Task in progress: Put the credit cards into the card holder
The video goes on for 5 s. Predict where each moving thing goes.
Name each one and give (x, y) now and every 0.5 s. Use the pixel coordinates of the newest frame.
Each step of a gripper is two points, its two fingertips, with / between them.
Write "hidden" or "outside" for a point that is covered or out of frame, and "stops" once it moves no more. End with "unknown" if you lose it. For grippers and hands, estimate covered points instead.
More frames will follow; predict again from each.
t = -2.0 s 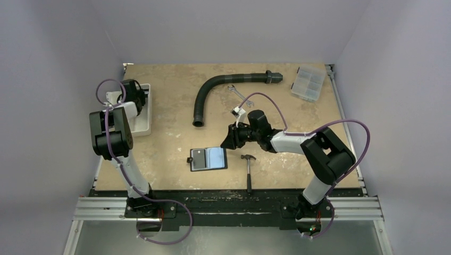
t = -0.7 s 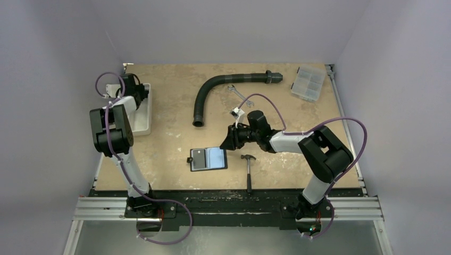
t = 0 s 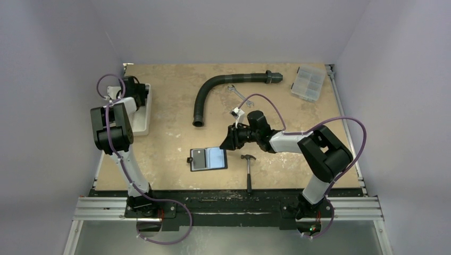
black credit card: (142, 92) (142, 91) (142, 90) (142, 89) (142, 89) (142, 89) (142, 89) (142, 89) (142, 89) (142, 88) (153, 78)
robot's left gripper: (143, 97)/(143, 87) (142, 91)/(142, 87) (142, 90)/(142, 87) (142, 90)/(142, 87) (141, 88)/(141, 86) (142, 93)/(142, 82) (142, 89)/(142, 84) (142, 87)/(142, 85) (141, 86)/(141, 85) (141, 85)/(141, 84) (137, 79)/(137, 78)

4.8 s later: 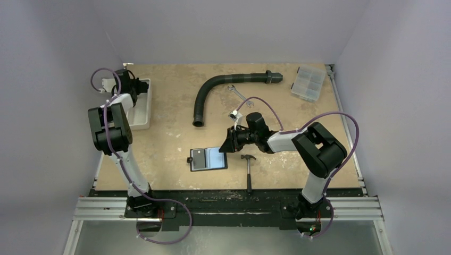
black credit card: (142, 87) (166, 68) (175, 66) (178, 68) stops
robot's left gripper: (139, 83)/(139, 81) (134, 76)/(134, 75) (136, 72)/(136, 71) (162, 72)/(165, 66) (179, 61)/(183, 58) (182, 66)/(188, 62) (180, 71)/(185, 67) (165, 86)/(173, 81) (132, 76)/(136, 66) (142, 94)/(144, 82) (142, 89)/(143, 80)

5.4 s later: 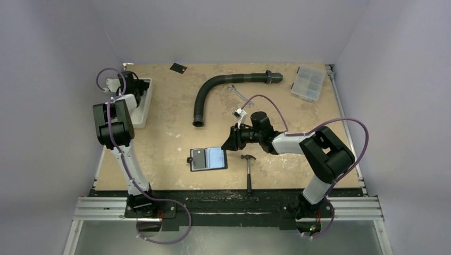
black credit card: (142, 87) (142, 86) (139, 87) (137, 87) (143, 79) (174, 95) (198, 132) (201, 149) (203, 154) (205, 159) (206, 158)
robot's left gripper: (142, 85)/(142, 81) (142, 84)/(142, 82) (142, 84)/(142, 82) (139, 83)/(139, 82) (137, 78)/(137, 77) (178, 93)/(179, 93) (194, 138)/(195, 138) (201, 151)/(202, 151) (198, 158)/(199, 158) (201, 159)/(202, 158) (202, 157)/(203, 157)

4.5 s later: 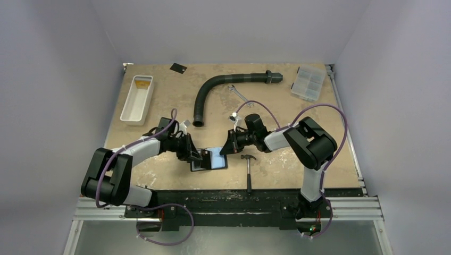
black credit card: (205, 159) (206, 158) (206, 157) (210, 157) (215, 158) (216, 158) (218, 159) (218, 159) (219, 159) (219, 159) (214, 161)
robot's left gripper: (201, 158)/(202, 158) (202, 157)/(202, 157) (202, 156)/(203, 155) (206, 158)/(209, 157) (209, 156)/(217, 155) (213, 159)/(221, 159) (209, 153)/(218, 153) (213, 159)/(214, 159) stops

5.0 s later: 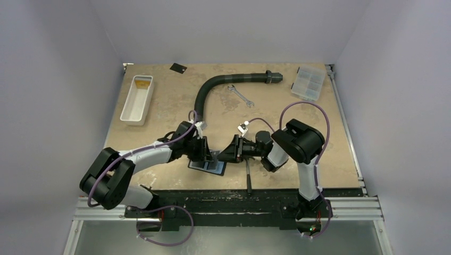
robot's left gripper: (211, 160)/(214, 159) (193, 139)/(198, 138) (165, 120)/(177, 113) (147, 91)/(154, 77) (139, 85)/(145, 71) (138, 89)/(141, 75) (142, 90)/(143, 78) (141, 83)/(142, 77) (141, 85)/(141, 76) (142, 86)/(142, 76) (142, 81)/(142, 77)
robot's right gripper: (217, 156)/(218, 159) (206, 151)/(208, 153) (206, 140)/(213, 137) (214, 152)/(223, 147) (221, 149)/(229, 144) (221, 149)/(228, 145) stops

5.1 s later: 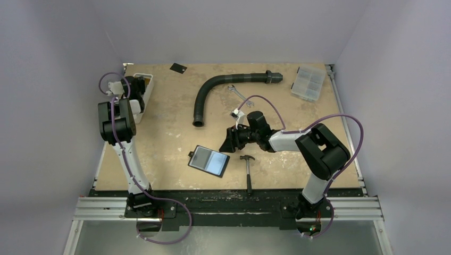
gold credit card: (142, 82) (142, 82) (142, 82) (142, 82) (142, 82) (144, 81) (144, 80) (143, 79) (141, 77) (143, 67) (187, 98)
robot's left gripper: (142, 80)/(142, 77) (142, 80)/(142, 78) (141, 78)/(141, 77) (141, 85)/(141, 75) (141, 84)/(142, 71) (143, 82)/(144, 75) (143, 79)/(143, 77) (143, 79)/(143, 77) (140, 75)/(140, 74) (137, 67)/(138, 66) (180, 97)/(180, 97)
robot's right gripper: (219, 150)/(225, 146) (219, 149)/(225, 146) (220, 150)/(225, 147) (220, 150)/(225, 147) (219, 151)/(224, 147) (219, 150)/(224, 147) (219, 150)/(224, 147) (219, 150)/(224, 147) (219, 151)/(224, 148) (219, 150)/(224, 146) (220, 139)/(226, 134)

